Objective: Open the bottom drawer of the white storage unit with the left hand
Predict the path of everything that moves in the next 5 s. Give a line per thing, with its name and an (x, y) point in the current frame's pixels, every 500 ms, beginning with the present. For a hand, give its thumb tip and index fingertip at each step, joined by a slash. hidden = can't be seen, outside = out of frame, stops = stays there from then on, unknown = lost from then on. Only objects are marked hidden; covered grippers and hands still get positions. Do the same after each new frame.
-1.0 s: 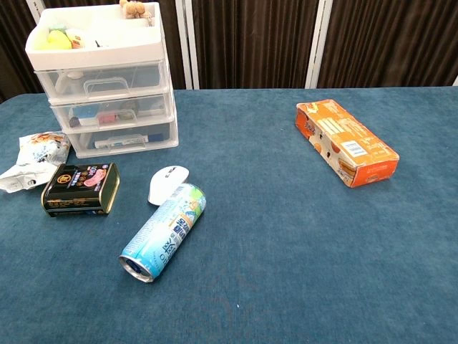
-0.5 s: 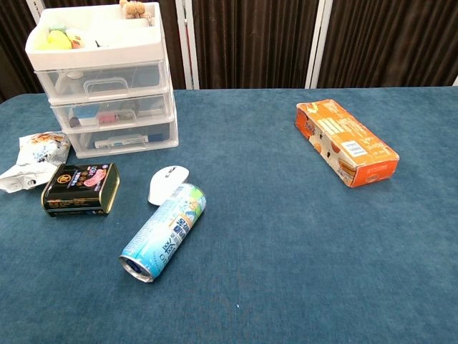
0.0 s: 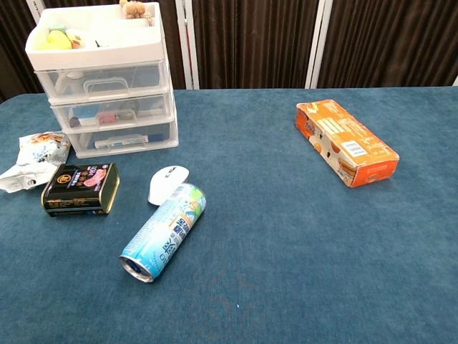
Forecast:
clear drawer with binder clips: (114, 107) (114, 107) (114, 107) (114, 107) (114, 107) (114, 107) (114, 107) (119, 109) (121, 116) stops
left robot hand: outside outside (21, 130)/(37, 110) (96, 129)/(102, 118) (113, 138)/(116, 125) (129, 135)/(132, 124) (135, 132)/(138, 121) (142, 134)/(147, 125) (135, 144)/(146, 133) (122, 146)/(141, 131) (113, 120)/(135, 104)

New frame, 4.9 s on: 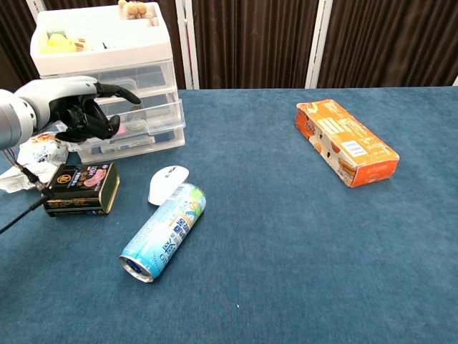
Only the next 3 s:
clear drawer with binder clips: (121, 118) (121, 118) (122, 125) (124, 130) (124, 134) (124, 138) (124, 139)
left robot hand: (116, 118)/(140, 102) (100, 125)/(119, 111) (106, 134)/(126, 130) (109, 137)/(132, 136) (109, 137)/(134, 138) (102, 128)/(127, 118) (49, 154)/(74, 92)

